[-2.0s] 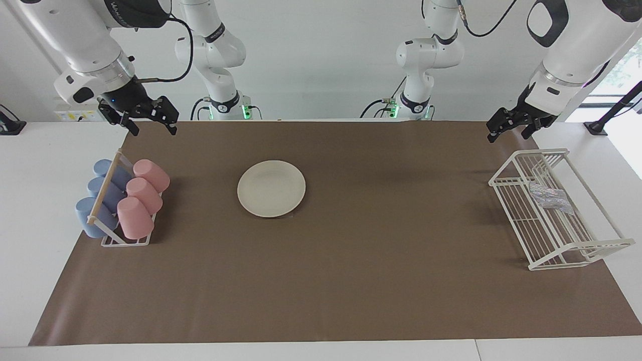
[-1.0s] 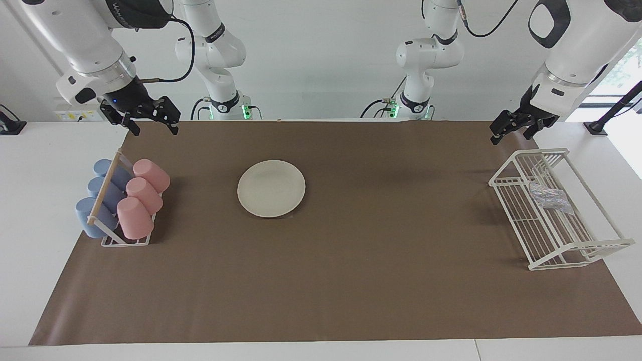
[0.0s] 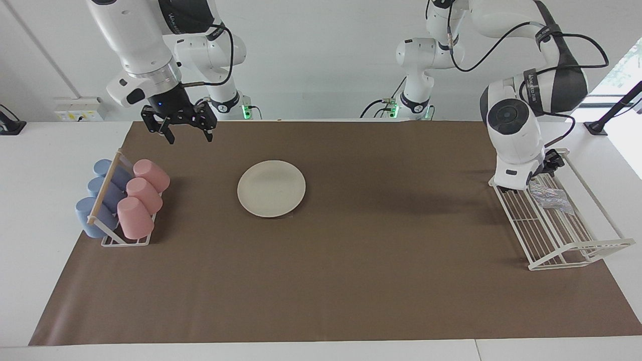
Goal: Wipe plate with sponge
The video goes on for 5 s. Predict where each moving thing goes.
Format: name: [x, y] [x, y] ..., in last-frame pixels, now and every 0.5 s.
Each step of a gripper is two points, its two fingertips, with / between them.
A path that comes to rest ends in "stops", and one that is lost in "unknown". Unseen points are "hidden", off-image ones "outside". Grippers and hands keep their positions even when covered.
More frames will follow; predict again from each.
silvery mesh sponge: [551, 199] [551, 199] [552, 199] [554, 202] [551, 195] [539, 176] [494, 142] [467, 124] [427, 123] [405, 125] [395, 126]
robot's left gripper: [525, 198]/[557, 182] [532, 206]/[563, 189] [539, 206]/[555, 196] [547, 203]/[548, 202] [550, 192]/[551, 191] [531, 164]/[532, 163] [493, 137]/[495, 136] [477, 122]/[478, 122] [441, 120]/[441, 120] [413, 123]/[413, 124] [407, 124]/[407, 125]
robot's right gripper: [188, 139]/[222, 140] [209, 154]/[243, 154] [213, 152]/[245, 155] [218, 153]/[254, 158] [282, 143]/[311, 157] [303, 126]/[322, 148] [326, 115]/[336, 139] [354, 111]/[361, 134] [357, 113]/[364, 136] [375, 117]/[382, 138] [384, 117]/[391, 136]

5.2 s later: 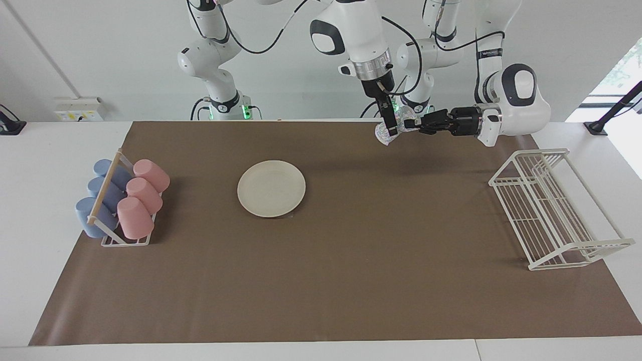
silvery mesh sponge: [395, 126] [396, 126] [396, 124] [394, 124] [361, 142] [306, 171] [292, 180] [291, 183] [274, 188] [280, 188] [286, 185]
robot's left gripper: [408, 124]/[407, 125] [408, 124]/[407, 125] [406, 124]/[405, 124] [410, 121]/[406, 129] [422, 124]/[423, 135] [436, 132]/[446, 142] [443, 143]/[457, 150] [440, 144]/[456, 151] stops
robot's right gripper: [388, 117]/[394, 136] [388, 122]/[393, 135] [391, 129]/[392, 131] [388, 130]/[389, 132] [333, 159]/[335, 160] [282, 184]/[283, 186] [288, 186]/[290, 188] [286, 188]/[287, 190] [262, 197]/[264, 198] [272, 193]/[274, 194] [282, 188]/[284, 190]

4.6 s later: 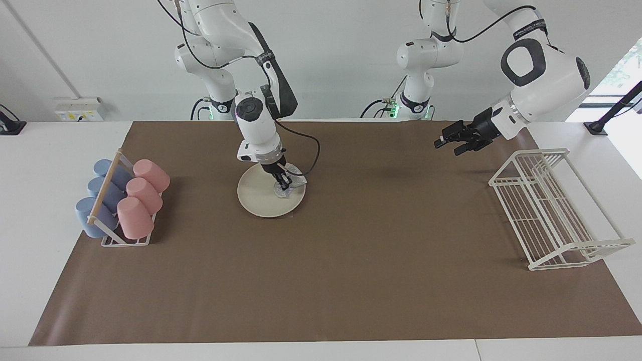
silvery mesh sponge: [290, 183] [284, 186] [265, 193] [287, 183] [293, 183] [295, 139] [327, 123] [349, 125] [353, 127] stops
robot's left gripper: [438, 146]/[456, 152] [438, 146]/[456, 152] [438, 147]/[456, 153] [438, 147]/[456, 153] [439, 147]/[457, 153] [438, 148]/[456, 153] [436, 129]/[442, 138] [407, 108]/[411, 125] [376, 104]/[382, 124] [359, 107]/[366, 126] [357, 116]/[359, 121]
robot's right gripper: [283, 188]/[285, 189] [277, 191]/[279, 192] [259, 197]/[261, 199] [284, 187]/[286, 189] [291, 184]/[292, 186] [291, 142]/[292, 144] [321, 128]/[321, 130] [345, 130]/[346, 133] stops

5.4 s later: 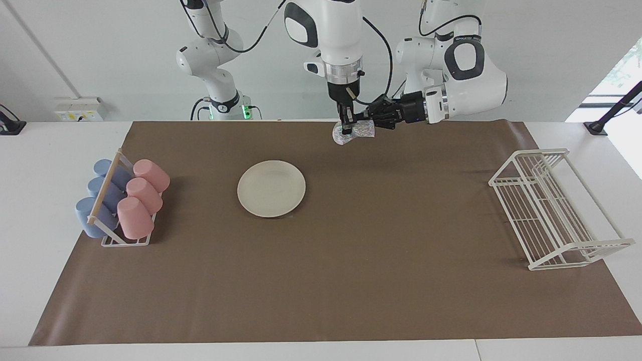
silvery mesh sponge: [353, 129] [355, 134] [383, 151] [418, 166] [460, 166] [508, 161] [548, 164] [576, 174] [571, 194] [562, 202] [557, 205]
robot's left gripper: [358, 118]/[359, 119] [360, 119]/[360, 120] [379, 138]/[380, 139] [415, 156]/[417, 156] [456, 154]/[458, 153] [503, 145]/[506, 145] [541, 149]/[544, 148] [577, 163]/[579, 162] [550, 190]/[552, 189] stops
robot's right gripper: [346, 132]/[347, 135] [333, 121]/[343, 139] [265, 122]/[287, 139] [194, 138]/[223, 149] [180, 126]/[214, 131] [164, 125]/[199, 128] [163, 126]/[198, 127] [144, 127]/[179, 128] [136, 132]/[172, 131] stops

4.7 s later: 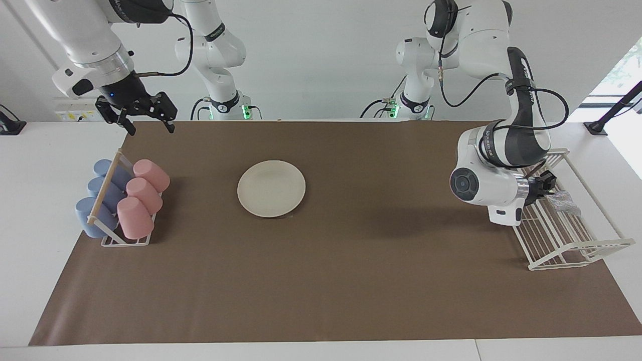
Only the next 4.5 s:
robot's left gripper: [549, 192]/[550, 191] [545, 197]/[553, 191] [534, 205]/[560, 184] [528, 205]/[555, 184] [523, 185]/[550, 161] [520, 148]/[548, 130] [492, 138]/[520, 131] [484, 147]/[513, 143] stops

